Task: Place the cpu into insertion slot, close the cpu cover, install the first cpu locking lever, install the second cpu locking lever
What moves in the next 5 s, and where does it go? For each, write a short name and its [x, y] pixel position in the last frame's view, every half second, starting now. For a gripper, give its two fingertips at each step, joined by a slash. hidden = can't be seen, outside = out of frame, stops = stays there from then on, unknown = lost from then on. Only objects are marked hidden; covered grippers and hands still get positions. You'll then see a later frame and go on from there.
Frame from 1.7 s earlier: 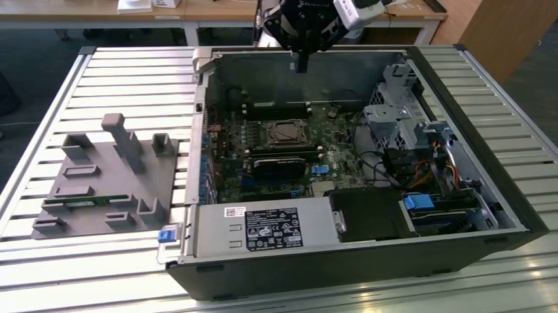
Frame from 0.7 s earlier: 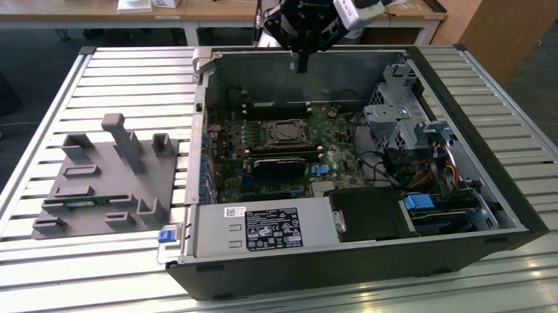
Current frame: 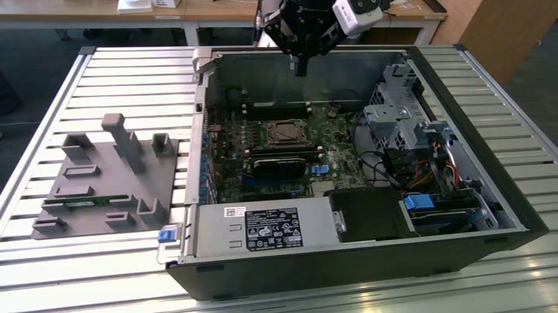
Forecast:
gripper: [299, 83]/[298, 83] [298, 87]/[298, 87] [298, 87]/[298, 87] [299, 90]/[298, 90] [298, 94]/[298, 94] [298, 95]/[298, 95] [298, 95]/[297, 95] [297, 99]/[297, 99] [297, 101]/[297, 101] [297, 103]/[296, 103] [296, 108]/[296, 108]

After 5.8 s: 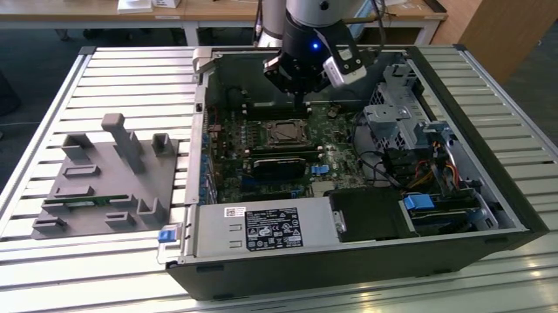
gripper: [296, 112]/[296, 112] [296, 114]/[295, 114] [296, 115]/[295, 115] [296, 117]/[296, 117] [296, 118]/[296, 118] [296, 120]/[296, 120] [295, 123]/[295, 123] [295, 126]/[295, 126] [295, 128]/[295, 128] stops

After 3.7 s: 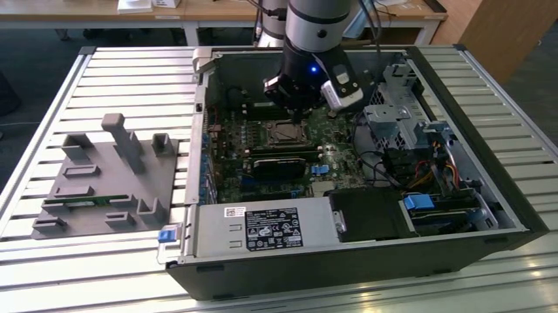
gripper: [295, 127]/[295, 127] [295, 129]/[295, 129] [295, 131]/[294, 131] [294, 132]/[294, 132] [291, 134]/[291, 134] [290, 135]/[290, 135] [289, 137]/[288, 137] [284, 139]/[284, 139] [282, 141]/[282, 141] stops

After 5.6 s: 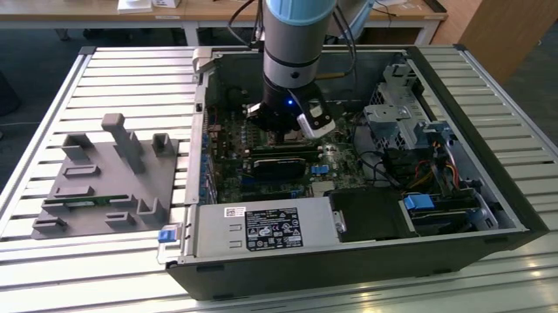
gripper: [279, 144]/[279, 145] [279, 146]/[279, 146] [279, 147]/[279, 147] [277, 148]/[277, 148] [275, 148]/[275, 148] [274, 149]/[274, 149] [273, 150]/[273, 150] stops

